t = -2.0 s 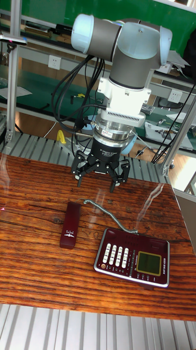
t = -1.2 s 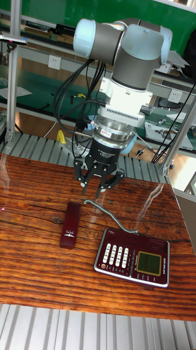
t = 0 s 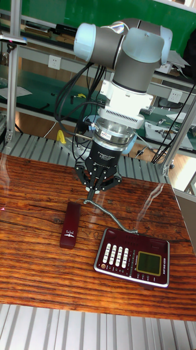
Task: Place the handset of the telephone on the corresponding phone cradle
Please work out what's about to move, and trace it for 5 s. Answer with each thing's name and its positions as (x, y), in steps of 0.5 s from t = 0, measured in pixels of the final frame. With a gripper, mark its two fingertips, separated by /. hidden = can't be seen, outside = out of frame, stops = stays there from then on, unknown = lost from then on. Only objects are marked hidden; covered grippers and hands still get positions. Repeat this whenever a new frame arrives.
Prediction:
black two-finger gripper: (88, 200)/(91, 201) (91, 201)/(93, 202) (92, 204)/(95, 205) (92, 206)/(95, 207) (90, 208)/(92, 208) (87, 202)/(89, 202) (88, 191)/(91, 192) (89, 184)/(92, 185) (86, 187)/(89, 188) (80, 202)/(83, 202) (74, 216)/(76, 217)

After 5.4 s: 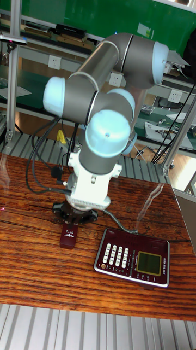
black two-finger gripper: (69, 228)/(71, 228) (69, 227)/(74, 228) (63, 225)/(81, 228) (59, 226)/(88, 230) (56, 228)/(86, 233) (56, 230)/(83, 235) (58, 230)/(83, 235) (58, 229)/(81, 234) (58, 231)/(79, 235) (59, 231)/(79, 236) (60, 232)/(78, 235)

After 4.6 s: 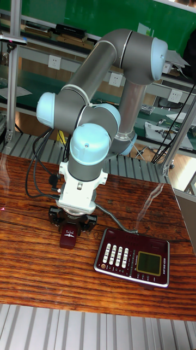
dark red telephone handset: (70, 225) (71, 225) (75, 222) (84, 217) (106, 217) (130, 218) (132, 213) (125, 210) (119, 208) (126, 213) (133, 219)
black two-finger gripper: (59, 232)/(79, 236) (61, 232)/(78, 235) (65, 229)/(82, 232) (75, 225)/(93, 225) (102, 227)/(117, 221) (134, 228)/(144, 219) (140, 222)/(143, 213) (134, 219)/(139, 211) (130, 217)/(136, 209) (138, 223)/(143, 214) (146, 228)/(150, 219)

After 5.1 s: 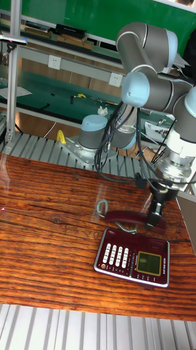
dark red telephone handset: (134, 220) (136, 227) (137, 233) (138, 233) (138, 234) stops
black two-finger gripper: (147, 229)/(151, 220) (149, 236)/(152, 227) (149, 242)/(153, 232) (150, 243)/(154, 233) (151, 244)/(154, 234) (151, 245)/(154, 235) (150, 245)/(154, 235) stops

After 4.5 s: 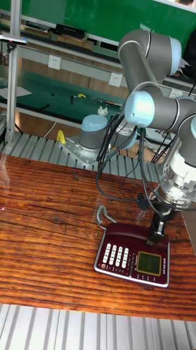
black two-finger gripper: (149, 245)/(153, 235) (149, 246)/(153, 236) (149, 246)/(153, 236) (149, 246)/(153, 236) (149, 247)/(153, 237) (150, 247)/(153, 237) (150, 247)/(153, 237) (150, 247)/(153, 237) (150, 248)/(153, 238) (150, 248)/(153, 238) (151, 249)/(154, 235)

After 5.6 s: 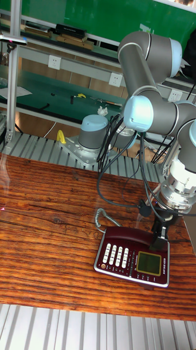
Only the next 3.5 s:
black two-finger gripper: (152, 251)/(154, 232) (153, 251)/(155, 230) (154, 250)/(156, 228) (151, 237)/(153, 220) (146, 221)/(150, 212) (143, 220)/(146, 214) (139, 220)/(141, 218) (136, 220)/(139, 220)

